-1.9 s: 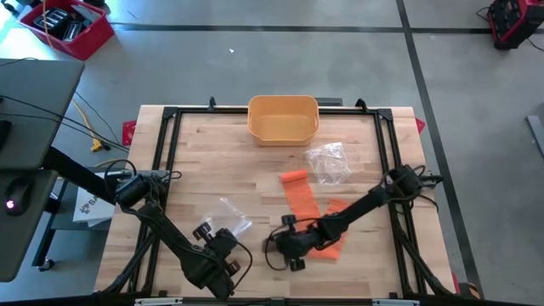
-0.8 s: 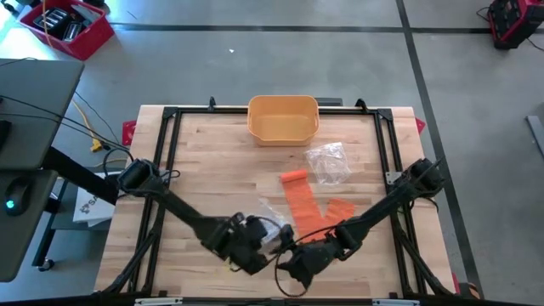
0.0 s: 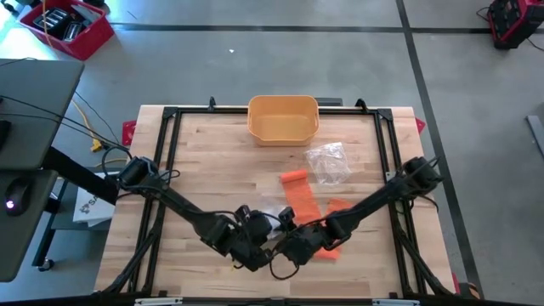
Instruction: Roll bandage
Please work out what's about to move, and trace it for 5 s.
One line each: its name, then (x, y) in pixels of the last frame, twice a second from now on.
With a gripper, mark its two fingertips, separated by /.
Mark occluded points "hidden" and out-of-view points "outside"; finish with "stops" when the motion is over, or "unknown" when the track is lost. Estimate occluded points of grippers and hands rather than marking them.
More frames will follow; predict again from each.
clear plastic zip bag: (270, 219) (266, 207) (266, 202) (258, 205) (247, 209) (256, 211) (267, 213) (262, 201) (260, 207) (263, 211) (265, 215)
gray-brown bandage roll: hidden (277, 235) (276, 234) (275, 233) (275, 233) (276, 229) (277, 224) (280, 217) (276, 214) (271, 216) (266, 219)
robot's left gripper: (270, 230)/(270, 230) (265, 218)/(265, 218) (259, 214)/(259, 214) (246, 211)/(246, 211) (238, 215)/(238, 215) (240, 218)/(240, 218) (260, 221)/(260, 221) (265, 221)/(265, 221) (274, 221)/(274, 221) (274, 225)/(274, 225) (265, 224)/(265, 224)
robot's right gripper: (278, 240)/(274, 229) (275, 241)/(271, 229) (273, 234)/(270, 221) (282, 245)/(278, 231) (284, 240)/(283, 228) (281, 242)/(281, 240) (283, 227)/(283, 224) (289, 219)/(289, 217) (278, 218)/(279, 215) (272, 214)/(273, 208) (271, 217)/(273, 206)

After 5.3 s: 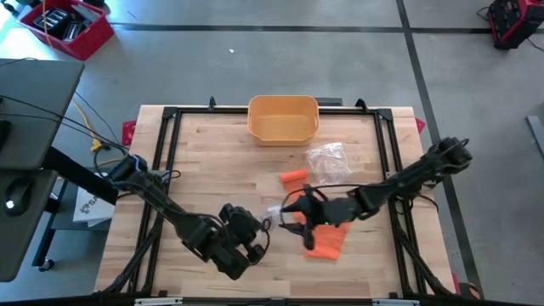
clear plastic zip bag: (266, 218) (264, 224) (262, 228) (261, 230) (262, 228) (264, 226) (266, 229) (268, 233) (270, 237) stops
gray-brown bandage roll: (264, 221) (260, 228) (257, 233) (256, 234) (259, 230) (262, 227) (262, 230) (261, 236) (259, 241) stops
robot's left gripper: (261, 225)/(261, 225) (254, 226)/(254, 226) (251, 233)/(251, 233) (251, 231)/(251, 231) (243, 201)/(248, 211) (270, 214)/(275, 227) (269, 221)/(271, 230) (266, 230)/(266, 230) (267, 239)/(267, 239) stops
robot's right gripper: (279, 225)/(279, 212) (294, 233)/(292, 220) (280, 218)/(282, 207) (276, 227)/(275, 224) (280, 221)/(280, 221) (279, 220)/(279, 220) (278, 223)/(278, 223) (280, 223)/(280, 223) (291, 237)/(289, 227) (281, 237)/(282, 234) (278, 232)/(278, 231)

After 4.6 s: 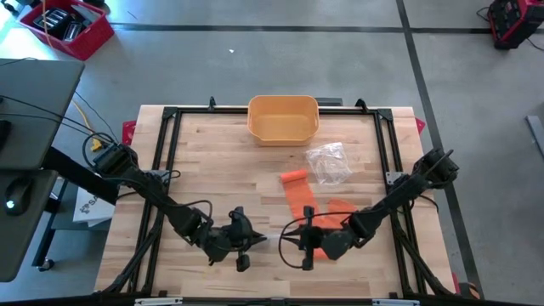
robot's left gripper: (267, 237)/(267, 237) (267, 238)/(267, 238) (267, 238)/(267, 238) (269, 239)/(269, 239) (271, 243)/(271, 243) (271, 243)/(271, 243) (273, 240)/(273, 240) (272, 240)/(272, 240) (272, 240)/(272, 240) (272, 240)/(272, 241) (279, 234)/(279, 246)

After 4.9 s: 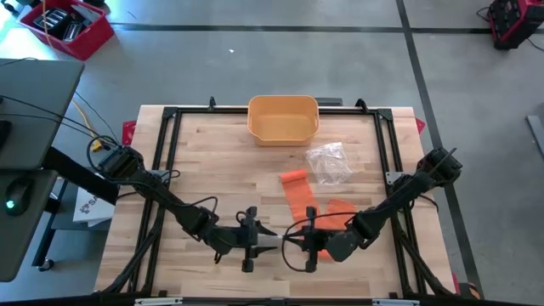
clear plastic zip bag: (270, 242) (270, 242) (270, 242) (265, 247) (263, 248) stops
gray-brown bandage roll: (266, 243) (267, 243) (267, 243) (261, 249) (258, 252) stops
robot's left gripper: (277, 235)/(277, 247) (283, 236)/(283, 245) (283, 239)/(283, 241) (273, 244)/(273, 245) (272, 244)/(272, 245) (272, 244)/(272, 245) (272, 244)/(272, 245) (272, 245)/(272, 246) (265, 244)/(265, 246) stops
robot's right gripper: (283, 237)/(283, 237) (283, 238)/(283, 238) (283, 238)/(283, 238) (286, 238)/(286, 238) (281, 245)/(281, 239) (274, 244)/(274, 243) (274, 244)/(273, 240) (274, 242)/(274, 242) (275, 238)/(275, 238) (272, 246)/(272, 239) (267, 246)/(267, 245)

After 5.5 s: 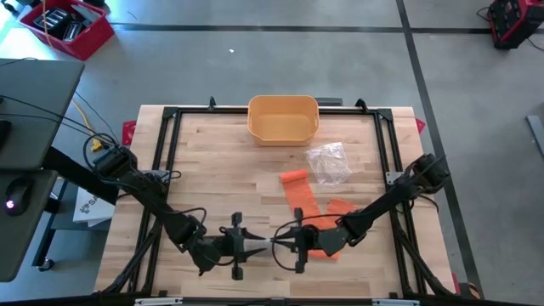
clear plastic zip bag: (258, 245) (258, 244) (258, 243) (261, 242) (265, 241) (265, 230) (262, 224) (264, 221) (264, 224) (265, 228) (269, 224)
gray-brown bandage roll: (256, 246) (256, 245) (257, 244) (261, 243) (273, 241) (271, 237) (268, 233) (270, 232) (265, 234) (265, 234) (272, 229)
robot's left gripper: (266, 240)/(266, 249) (271, 238)/(272, 242) (269, 238)/(269, 240) (264, 240)/(264, 242) (250, 243)/(251, 245) (243, 244)/(244, 251) (225, 218)/(232, 225) (239, 222)/(244, 227) (241, 223)/(241, 223) (252, 221)/(252, 222) (257, 223)/(257, 223)
robot's right gripper: (271, 240)/(271, 240) (271, 238)/(271, 238) (271, 238)/(271, 238) (274, 236)/(274, 236) (280, 232)/(280, 232) (283, 230)/(283, 230) (282, 233)/(282, 233) (276, 231)/(276, 231) (279, 236)/(279, 236) (283, 226)/(283, 223) (275, 223)/(273, 212)

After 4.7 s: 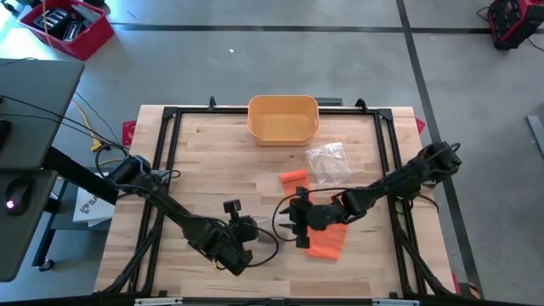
clear plastic zip bag: (267, 229) (270, 218) (272, 186) (272, 121) (271, 118) (267, 118) (263, 119) stops
gray-brown bandage roll: (269, 234) (273, 224) (275, 191) (275, 125) (273, 121) (270, 122) (267, 124) stops
robot's left gripper: (255, 222)/(255, 222) (259, 224)/(259, 224) (238, 193)/(241, 198) (221, 169)/(227, 173) (225, 171)/(227, 173) (230, 180)/(233, 182) (240, 196)/(242, 198) (270, 206)/(272, 209) (280, 193)/(282, 195) (278, 181)/(283, 186) (283, 178)/(287, 183)
robot's right gripper: (279, 226)/(280, 215) (274, 226)/(273, 217) (273, 184)/(273, 184) (286, 104)/(286, 104) (263, 108)/(264, 108) (241, 119)/(245, 115) (280, 160)/(280, 148) (312, 198)/(313, 188) (307, 181)/(310, 173) (302, 184)/(304, 176) (301, 189)/(303, 180)

